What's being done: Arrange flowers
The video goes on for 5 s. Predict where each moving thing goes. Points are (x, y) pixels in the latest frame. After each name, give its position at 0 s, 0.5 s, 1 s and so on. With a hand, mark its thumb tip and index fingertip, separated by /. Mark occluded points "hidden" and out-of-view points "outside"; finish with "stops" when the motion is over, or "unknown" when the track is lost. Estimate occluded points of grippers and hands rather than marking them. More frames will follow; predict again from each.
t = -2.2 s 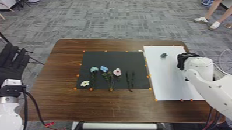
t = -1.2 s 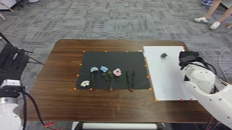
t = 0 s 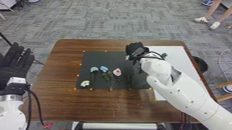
white carnation flower head: (131, 58) (131, 64) (131, 69) stops
left robot hand: (1, 54)/(16, 43) (0, 56)/(15, 44) (0, 58)/(14, 46) (0, 60)/(12, 46) (0, 60)/(12, 46) (0, 60)/(12, 46) (0, 60)/(12, 46) (0, 60)/(13, 46) stops
right robot hand: (132, 57)/(128, 55) (132, 64)/(128, 61) (132, 68)/(128, 66) (133, 67)/(128, 64) (135, 66)/(130, 62) (145, 58)/(140, 57) (166, 51)/(160, 50) (168, 55)/(163, 55) (166, 59)/(161, 61) (166, 59)/(162, 61) (164, 60)/(160, 61)

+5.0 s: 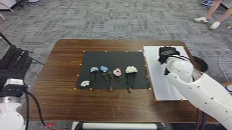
left robot hand: (0, 59)/(13, 45) (0, 60)/(13, 45) (0, 60)/(12, 46) (0, 60)/(11, 46) (0, 61)/(10, 47) (0, 61)/(11, 47) (1, 60)/(13, 48) (4, 58)/(18, 51) stops
right robot hand: (164, 60)/(160, 61) (157, 66)/(153, 66) (150, 71)/(147, 70) (144, 77)/(140, 75) (143, 77)/(141, 75) (146, 75)/(141, 69) (160, 59)/(147, 48) (174, 39)/(160, 28) (185, 32)/(169, 26) stops

